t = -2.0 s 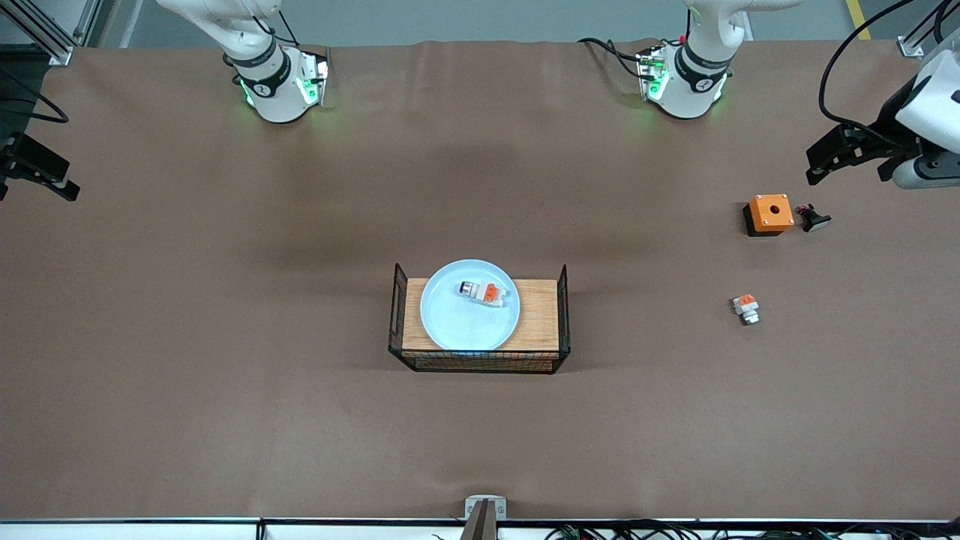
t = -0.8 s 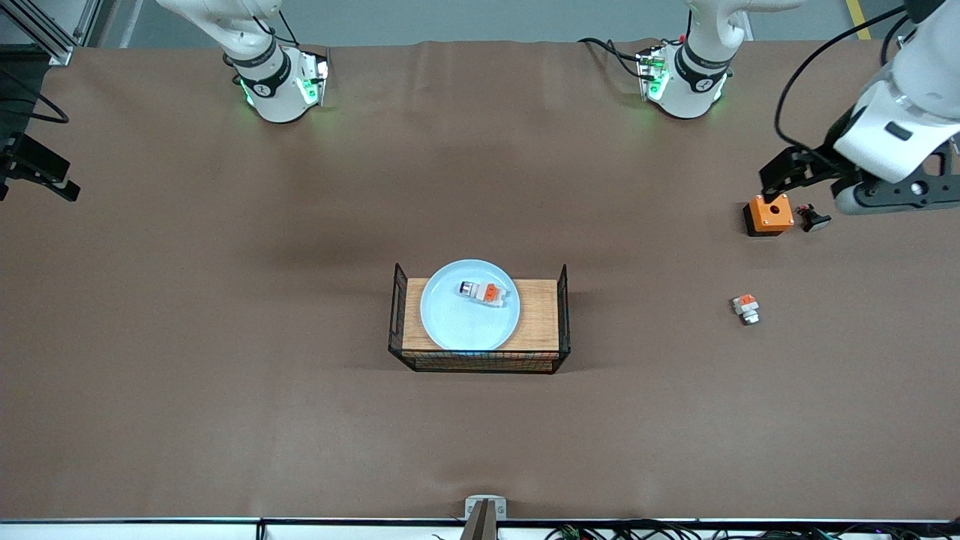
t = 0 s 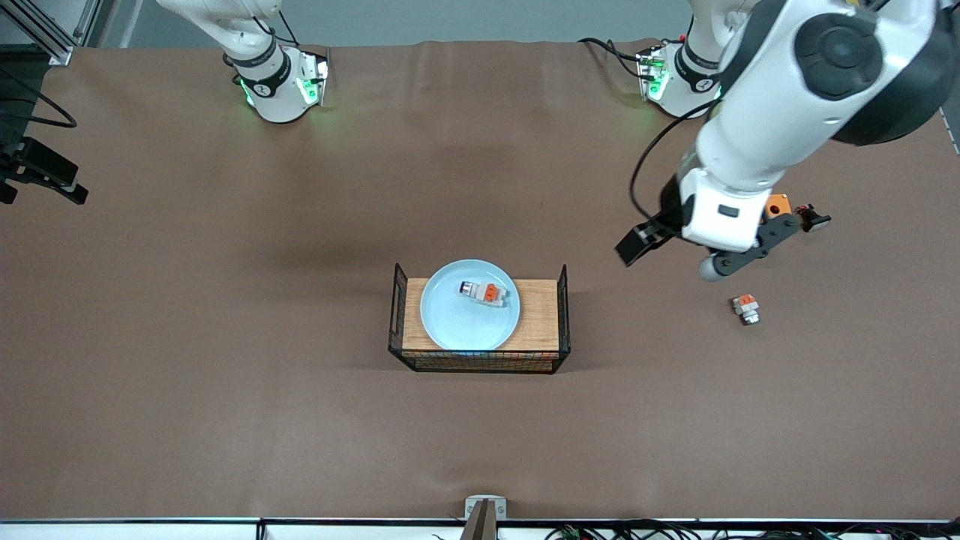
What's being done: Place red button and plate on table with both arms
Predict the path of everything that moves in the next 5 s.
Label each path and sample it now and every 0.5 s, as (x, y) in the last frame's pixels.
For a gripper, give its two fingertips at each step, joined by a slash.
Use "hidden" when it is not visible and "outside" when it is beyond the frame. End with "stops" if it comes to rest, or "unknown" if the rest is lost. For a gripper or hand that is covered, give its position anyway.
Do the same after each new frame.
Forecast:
red and white push button: (483, 293) (483, 293) (483, 293) (483, 293) (483, 293) (483, 293) (483, 293) (483, 293) (482, 289) (535, 270) (618, 265)
robot's left gripper: (625, 261)/(669, 234) (527, 283)/(556, 244) (483, 285)/(494, 243) (485, 296)/(486, 254) (484, 296)/(485, 256) (481, 300)/(482, 261) (481, 306)/(482, 267) (482, 305)/(484, 271) (481, 298)/(483, 279) (505, 276)/(510, 256) (629, 275)/(641, 256)
robot's right gripper: (18, 198)/(84, 199) (95, 181)/(156, 188) (220, 138)/(276, 156) (263, 128)/(319, 146) (282, 144)/(338, 161) (292, 159)/(346, 176) (291, 162)/(345, 179) (281, 169)/(336, 186) (283, 171)/(340, 188) (294, 172)/(349, 190) (375, 157)/(413, 190)

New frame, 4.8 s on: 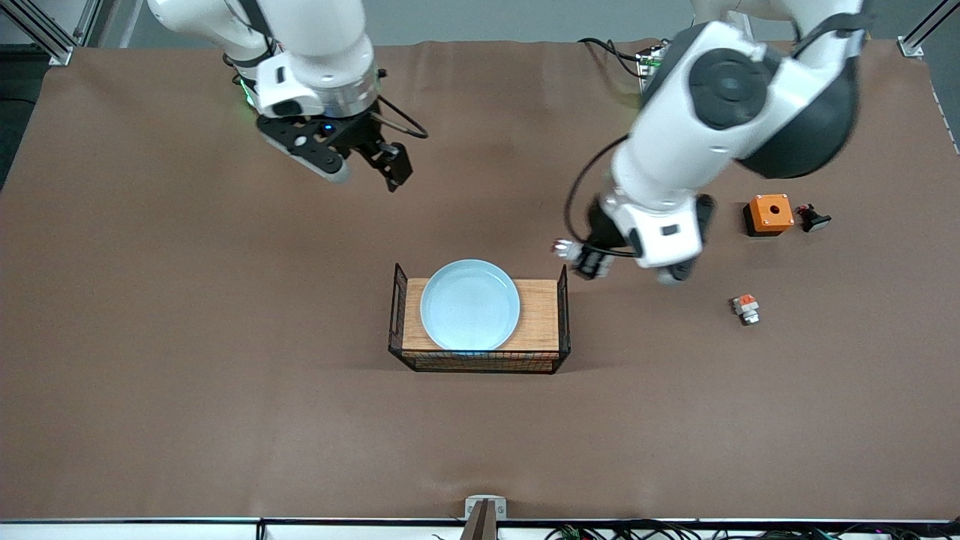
red and white push button: (581, 255) (682, 281) (757, 305) (783, 320) (798, 317) stops
robot's left gripper: (574, 270)/(584, 250) (705, 294)/(720, 277) (747, 317)/(763, 305) (779, 330)/(795, 322) (799, 322)/(815, 318) (784, 324)/(809, 319) (800, 324)/(841, 317) (814, 308)/(863, 303) (833, 290)/(890, 287) (880, 260)/(945, 255) (894, 227)/outside
robot's right gripper: (345, 159)/(391, 187) (421, 169)/(447, 206) (455, 211)/(474, 249) (441, 241)/(453, 281) (442, 246)/(455, 285) (448, 253)/(460, 289) (454, 259)/(462, 285) (457, 266)/(462, 280) (461, 271)/(462, 273) (461, 269)/(462, 271) (451, 250)/(451, 252)

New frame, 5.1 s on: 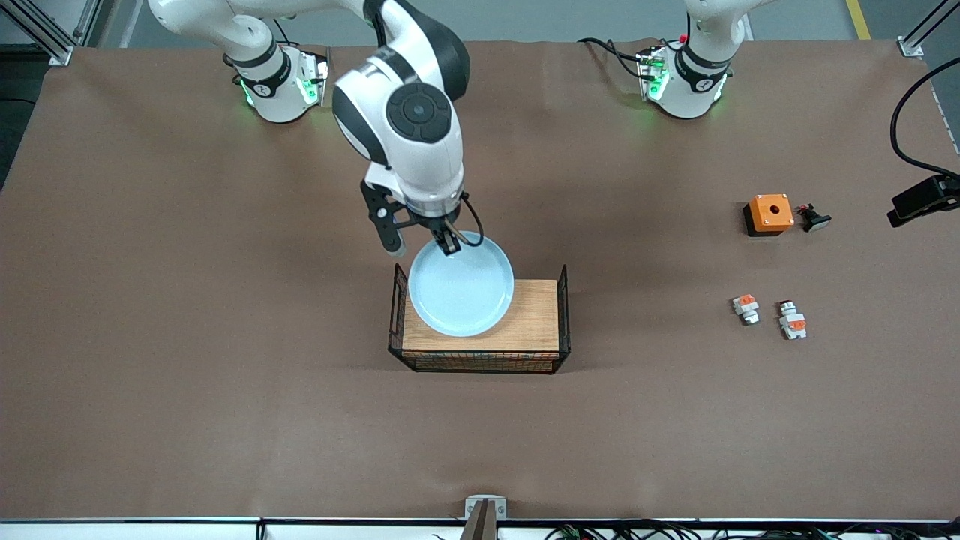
light blue plate: (461, 283) (408, 238) (306, 229) (235, 255) (211, 279) (229, 294) (245, 301) stops
robot's left gripper: (894, 221)/outside (890, 214)/(958, 203) (878, 209)/(944, 199) (855, 187)/(921, 178) (846, 182)/(911, 174) (830, 185)/(896, 179) (818, 189)/(884, 185) (807, 189)/(870, 186) (800, 191)/(863, 188) (795, 190)/(859, 189) (790, 190)/(854, 189)
robot's right gripper: (443, 240)/(443, 242) (379, 191)/(380, 192) (260, 190)/(261, 192) (155, 236)/(157, 236) (154, 275)/(156, 276) (184, 291)/(186, 291) (197, 301)/(201, 301) (187, 305)/(211, 305) (144, 297)/(187, 298) (105, 240)/(158, 245) (43, 191)/(105, 198)

